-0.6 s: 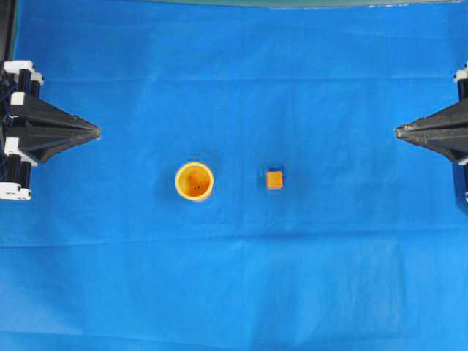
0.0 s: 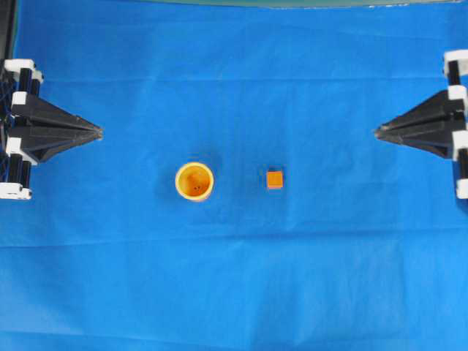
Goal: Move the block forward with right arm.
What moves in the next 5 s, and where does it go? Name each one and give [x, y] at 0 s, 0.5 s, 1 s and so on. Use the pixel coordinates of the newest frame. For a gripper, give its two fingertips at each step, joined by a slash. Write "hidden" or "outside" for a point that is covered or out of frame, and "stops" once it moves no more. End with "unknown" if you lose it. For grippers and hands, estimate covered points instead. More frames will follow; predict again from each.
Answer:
small orange block: [274, 179] [274, 179] [274, 179] [274, 179] [274, 179] [274, 179] [274, 179] [274, 179] [276, 182] [286, 180] [298, 178]
robot's right gripper: [365, 149]/[364, 130] [318, 150]/[318, 131] [285, 177]/[288, 130] [265, 186]/[268, 142] [257, 194]/[260, 151] [254, 201]/[255, 158] [260, 206]/[260, 164] [260, 210]/[260, 169] [258, 206]/[258, 175] [268, 204]/[268, 171] [281, 199]/[280, 162]

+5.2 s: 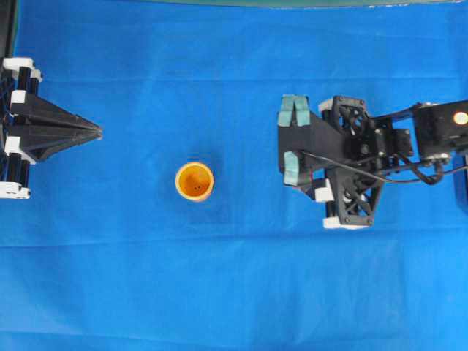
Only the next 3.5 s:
small orange block: [303, 180] [309, 219] [312, 262] [307, 317] [305, 347] hidden hidden hidden
robot's right gripper: [285, 204]/[283, 165] [292, 239]/[285, 198] [302, 293]/[291, 248] outside/[287, 309] outside/[285, 349] outside stops

